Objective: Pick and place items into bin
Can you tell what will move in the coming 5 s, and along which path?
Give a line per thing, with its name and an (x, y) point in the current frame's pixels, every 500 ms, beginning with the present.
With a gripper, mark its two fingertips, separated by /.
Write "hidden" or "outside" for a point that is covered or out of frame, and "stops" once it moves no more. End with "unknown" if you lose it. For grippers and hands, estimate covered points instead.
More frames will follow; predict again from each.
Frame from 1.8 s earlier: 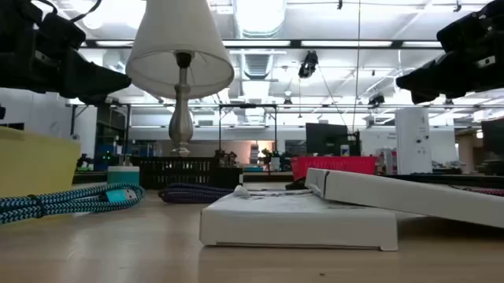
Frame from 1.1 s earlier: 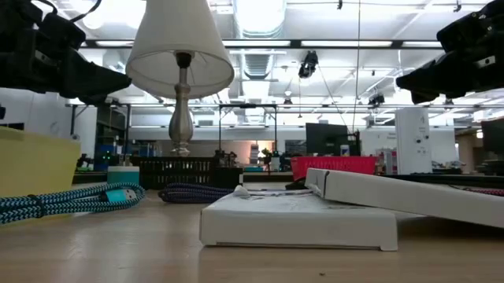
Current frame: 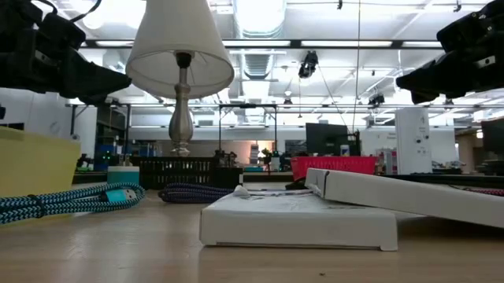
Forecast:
robot's left gripper: (127, 88)/(124, 86) (127, 88)/(124, 86) (127, 88)/(124, 86) (127, 88)/(124, 86) (127, 88)/(124, 86) (127, 88)/(124, 86) (127, 88)/(124, 86) (129, 80)/(126, 78) (130, 71)/(127, 68) (130, 43)/(127, 41) (135, 38)/(127, 26)
robot's right gripper: (396, 84)/(396, 84) (396, 84)/(396, 84) (396, 84)/(396, 84) (396, 84)/(396, 84) (396, 84)/(396, 84) (396, 84)/(396, 84) (396, 84)/(396, 84) (394, 75)/(394, 75) (393, 61)/(393, 61) (383, 60)/(381, 63) (382, 43)/(374, 53)

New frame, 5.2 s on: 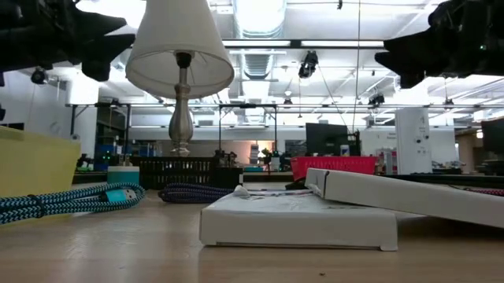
red bundled cable: (461, 197) (461, 197) (461, 197) (461, 197) (461, 197) (461, 197) (461, 197) (461, 196) (461, 195) (462, 195) (419, 165)
robot's left gripper: (136, 43)/(128, 31) (140, 27)/(133, 15) (157, 52)/(148, 41) (162, 38)/(155, 28) (163, 41)/(155, 31) stops
robot's right gripper: (380, 45)/(372, 56) (370, 39)/(361, 52) (361, 66)/(357, 81) (371, 88)/(371, 104) (395, 124)/(400, 138) (407, 162)/(412, 171) (405, 175)/(408, 182) (410, 196)/(411, 199) (412, 197)/(410, 200) (411, 199)/(410, 199) (380, 168)/(380, 169)

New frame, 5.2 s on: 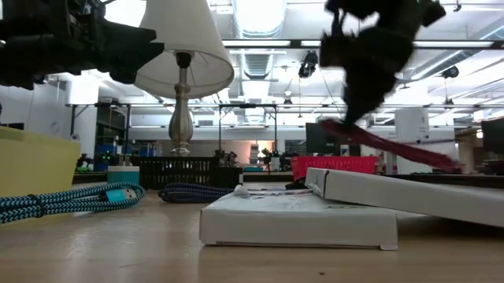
red bundled cable: (390, 146) (272, 63) (251, 20) (227, 20) (226, 20) (226, 21) (226, 22) (227, 22) (226, 23) (225, 24) (223, 38)
robot's left gripper: (163, 42)/(155, 33) (163, 43)/(155, 33) (163, 44)/(155, 35) (178, 45)/(172, 38) (209, 49)/(206, 43) (221, 51)/(219, 45) (221, 50)/(220, 47) (221, 48)/(221, 48) (220, 48)/(220, 48) (218, 51)/(218, 50) (214, 68)/(214, 67)
robot's right gripper: (337, 130)/(337, 130) (259, 32)/(259, 32) outside outside outside outside outside outside (229, 8)/(232, 11) (286, 60)/(283, 64) (301, 85)/(297, 87)

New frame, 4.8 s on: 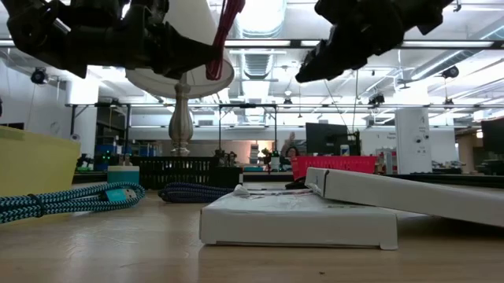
red bundled cable: (224, 25) (220, 58) (183, 76) (121, 84) (60, 92) hidden hidden hidden hidden hidden hidden
robot's left gripper: (218, 54)/(218, 53) (199, 79)/(199, 77) (156, 86)/(155, 84) (82, 83)/(82, 80) (5, 65)/(6, 62) outside outside outside outside (18, 105)/(20, 93) (146, 72)/(146, 61)
robot's right gripper: (300, 80)/(296, 82) (305, 95)/(302, 96) (310, 102)/(306, 102) (311, 108)/(306, 107) (313, 112)/(308, 110) (312, 111)/(308, 110) (313, 112)/(309, 111) (311, 110)/(307, 109) (311, 110)/(307, 109) (305, 103)/(302, 101) (302, 98)/(299, 97)

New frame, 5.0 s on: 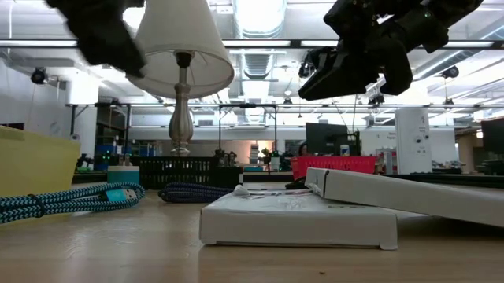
black coiled cable: (312, 186) (312, 186) (312, 186) (312, 186) (312, 186) (311, 186) (311, 186) (310, 186) (310, 182) (310, 178) (298, 149)
robot's left gripper: (146, 72)/(146, 61) (218, 30)/(217, 29) (217, 38)/(219, 41) (207, 33)/(210, 34) (206, 38)/(209, 39) stops
robot's right gripper: (302, 98)/(299, 97) (303, 100)/(300, 99) (308, 108)/(304, 107) (328, 126)/(317, 122) (336, 161)/(321, 154) (332, 195)/(317, 187) (327, 193)/(315, 186) (322, 190)/(316, 186) (319, 188)/(318, 187) (317, 181)/(316, 180) (306, 148)/(306, 148)

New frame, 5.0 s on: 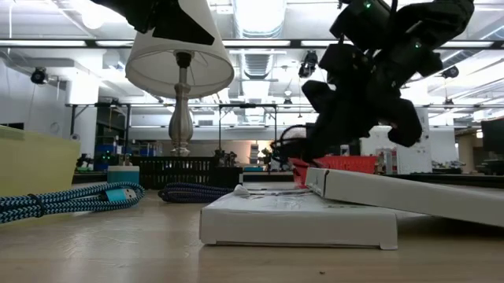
black coiled cable: (298, 149) (281, 120) (277, 75) (280, 62) (281, 63) (280, 66) (282, 57) stops
robot's left gripper: (207, 37)/(209, 39) (206, 38)/(210, 38) (206, 47)/(209, 49) (208, 43)/(213, 44) (209, 40)/(215, 41) (215, 42)/(220, 43) (222, 43)/(223, 44) (235, 49)/(238, 51) (247, 51)/(251, 54) (258, 53)/(263, 57) (260, 51)/(264, 55)
robot's right gripper: (306, 148)/(306, 148) (288, 118)/(287, 118) (281, 76)/(281, 76) (286, 57)/(285, 57) (283, 65)/(283, 65) (283, 66)/(282, 65) (290, 52)/(289, 52) stops

